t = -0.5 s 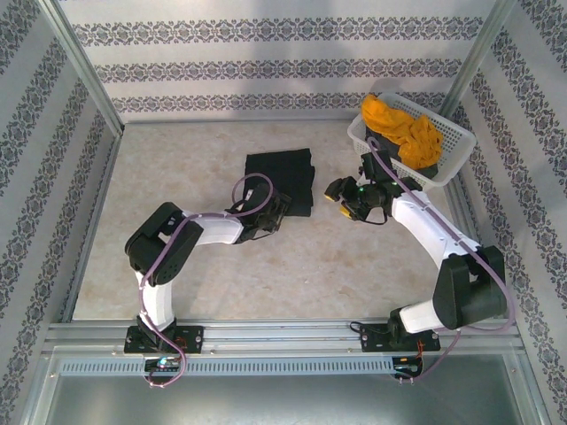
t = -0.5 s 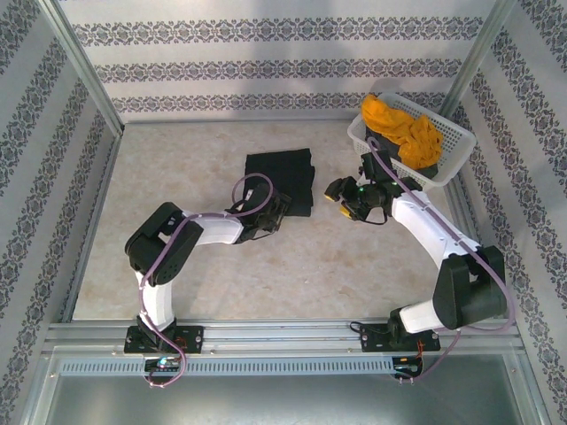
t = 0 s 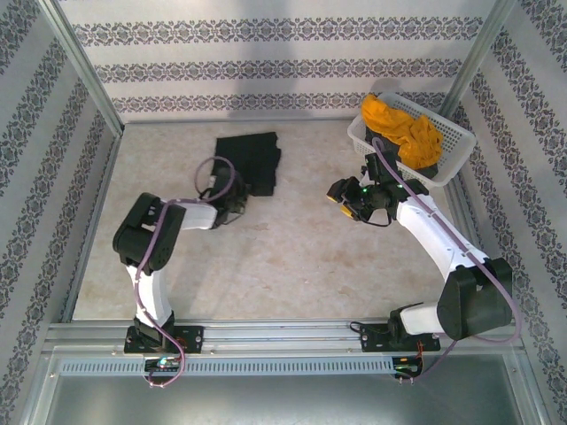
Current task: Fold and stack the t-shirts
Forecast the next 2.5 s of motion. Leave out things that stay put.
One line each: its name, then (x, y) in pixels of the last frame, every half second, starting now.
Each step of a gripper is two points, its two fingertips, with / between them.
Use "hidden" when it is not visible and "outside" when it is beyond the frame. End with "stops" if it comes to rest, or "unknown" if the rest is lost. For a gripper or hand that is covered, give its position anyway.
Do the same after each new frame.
folded black t-shirt: (247, 165) (167, 154) (159, 155) stops
robot's left gripper: (247, 189)/(247, 189) (173, 179)/(173, 179) (160, 184)/(164, 173) (158, 186)/(182, 165) (147, 223)/(178, 216) (161, 218)/(191, 215)
robot's right gripper: (330, 196)/(341, 208) (327, 197)/(337, 207) (320, 178)/(330, 189) (348, 167)/(366, 187) (376, 205)/(406, 213) (372, 195)/(402, 198)

